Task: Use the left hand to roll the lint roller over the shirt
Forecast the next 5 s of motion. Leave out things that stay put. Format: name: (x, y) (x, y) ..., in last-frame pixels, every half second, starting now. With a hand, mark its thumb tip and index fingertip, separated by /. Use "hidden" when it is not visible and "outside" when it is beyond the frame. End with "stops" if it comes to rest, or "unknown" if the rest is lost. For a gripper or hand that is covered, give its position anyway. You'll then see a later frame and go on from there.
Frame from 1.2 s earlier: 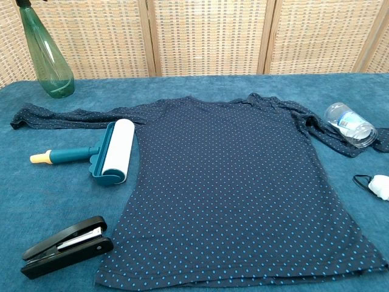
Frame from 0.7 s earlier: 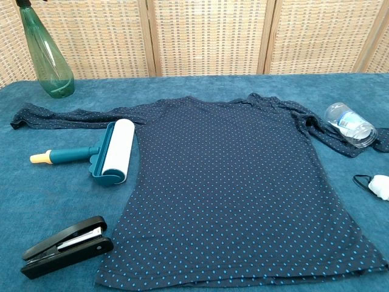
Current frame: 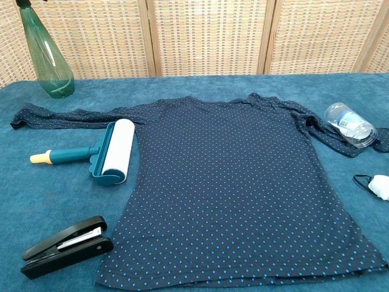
teal lint roller: (98, 153) (98, 153) (98, 153) (98, 153) (98, 153) (98, 153) (99, 152) (98, 142) (102, 124) (121, 130) (147, 139)
left robot hand: outside outside (0, 134)/(4, 108) (15, 142)/(21, 119) (39, 152)/(45, 132) (57, 159)/(62, 142) (63, 164)/(69, 149) (64, 153)/(67, 138) (65, 130)/(69, 115) (84, 131)/(88, 117) (111, 141)/(116, 127)

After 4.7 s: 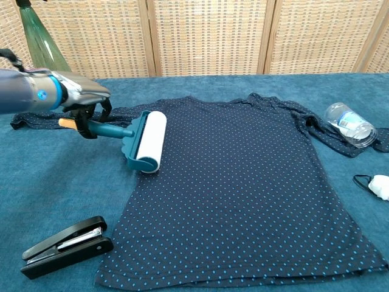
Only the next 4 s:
teal lint roller: (132, 137) (159, 141) (188, 143) (163, 142) (140, 137) (161, 141) (170, 144) (145, 141) (113, 139)
left robot hand: (96, 137)/(101, 123) (124, 144)/(128, 130) (152, 147)/(156, 133) (128, 145)/(132, 131) (105, 140)/(109, 126) (125, 146)/(129, 131) (134, 148)/(138, 134) (108, 145)/(112, 131) (75, 140)/(88, 118)

